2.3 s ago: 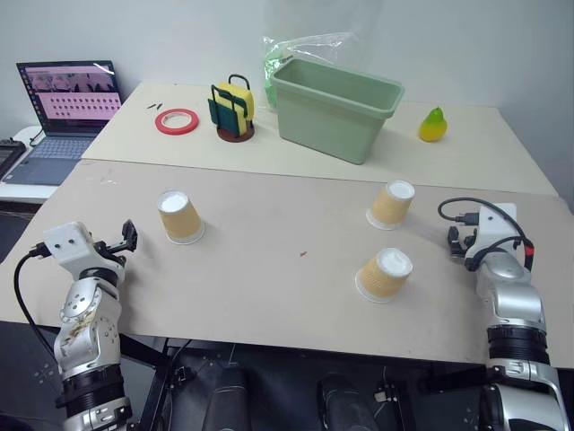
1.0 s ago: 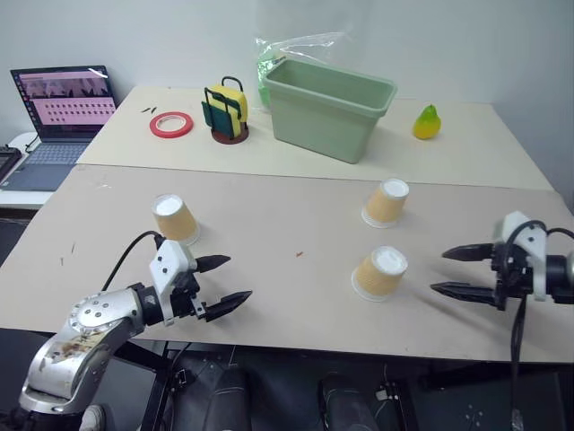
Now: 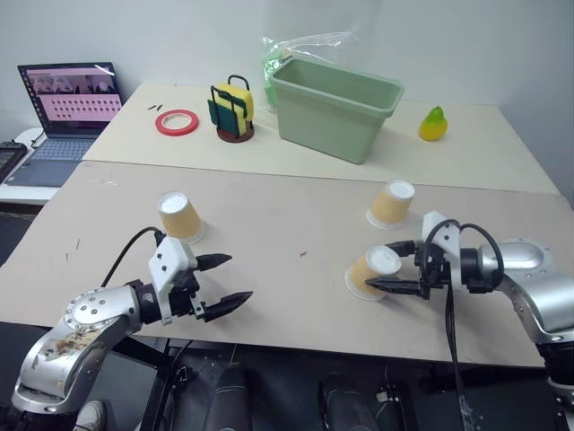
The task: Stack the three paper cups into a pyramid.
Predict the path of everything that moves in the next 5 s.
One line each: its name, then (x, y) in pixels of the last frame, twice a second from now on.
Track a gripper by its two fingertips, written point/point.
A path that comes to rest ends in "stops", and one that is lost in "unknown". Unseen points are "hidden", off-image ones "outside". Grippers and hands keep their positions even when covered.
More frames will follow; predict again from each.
tan ribbed paper cup: (372, 273) (317, 252) (264, 233) stops
tan ribbed paper cup: (389, 205) (389, 205) (389, 205) (389, 205) (389, 205) (387, 197) (385, 193) (362, 208) (333, 228) (309, 242) (308, 240)
left gripper: (232, 257)/(254, 292) (231, 258)/(253, 292) (230, 261)/(253, 295) (226, 261)/(249, 295) (224, 255)/(246, 288) (223, 251)/(245, 284) (221, 253)/(244, 286) (221, 256)/(244, 288) (221, 258)/(244, 290) (219, 260)/(243, 292) (190, 255)/(221, 278)
right gripper: (365, 281)/(375, 249) (310, 261)/(318, 232) (258, 245)/(260, 213) (335, 262)/(343, 228) (379, 224)/(409, 204) (377, 191)/(412, 181) (373, 184)/(405, 175) (350, 203)/(374, 190) (322, 227)/(337, 208) (298, 245)/(307, 221) (296, 250)/(303, 217)

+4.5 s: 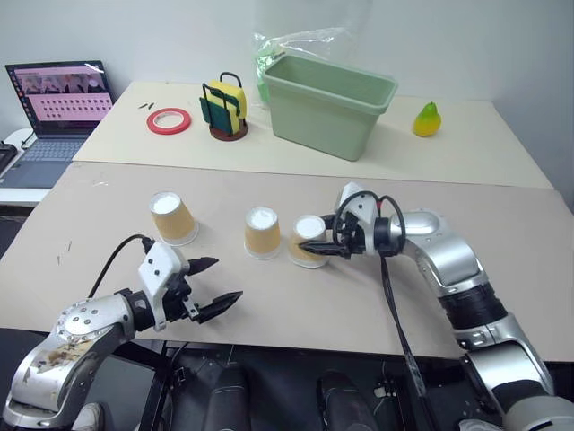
tan ribbed paper cup: (179, 217) (179, 217) (179, 217) (179, 217) (180, 216) (189, 208) (224, 174) (259, 140) (278, 166) (281, 183) (283, 193)
left gripper: (219, 260)/(243, 292) (190, 255)/(221, 278) (161, 251)/(199, 264) (140, 236)/(183, 244) (158, 212)/(195, 223) (181, 191)/(213, 202) (224, 156)/(246, 167) (267, 120)/(279, 131) (289, 149)/(297, 162) (295, 166)/(301, 184) (296, 169)/(303, 196)
right gripper: (298, 245)/(307, 221) (296, 250)/(303, 217) (293, 255)/(300, 214) (295, 263)/(300, 217) (298, 278)/(301, 230) (302, 283)/(306, 236) (312, 277)/(320, 234) (322, 270)/(334, 232) (327, 265)/(344, 229) (329, 263)/(348, 228) (330, 262)/(349, 227)

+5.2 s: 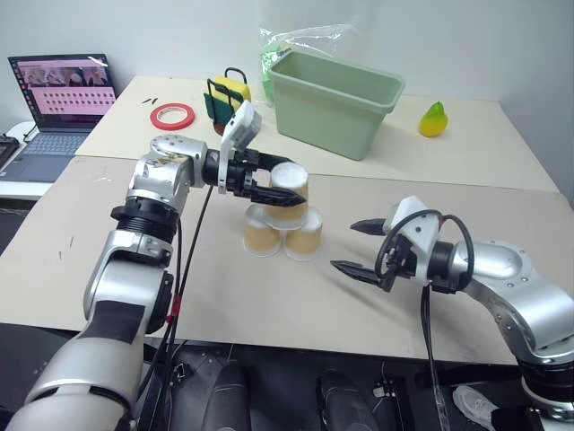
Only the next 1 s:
left gripper: (298, 165)/(307, 200) (304, 133)/(309, 165) (142, 127)/(176, 126)
right gripper: (330, 262)/(350, 227) (331, 262)/(350, 228) (341, 246)/(364, 218)

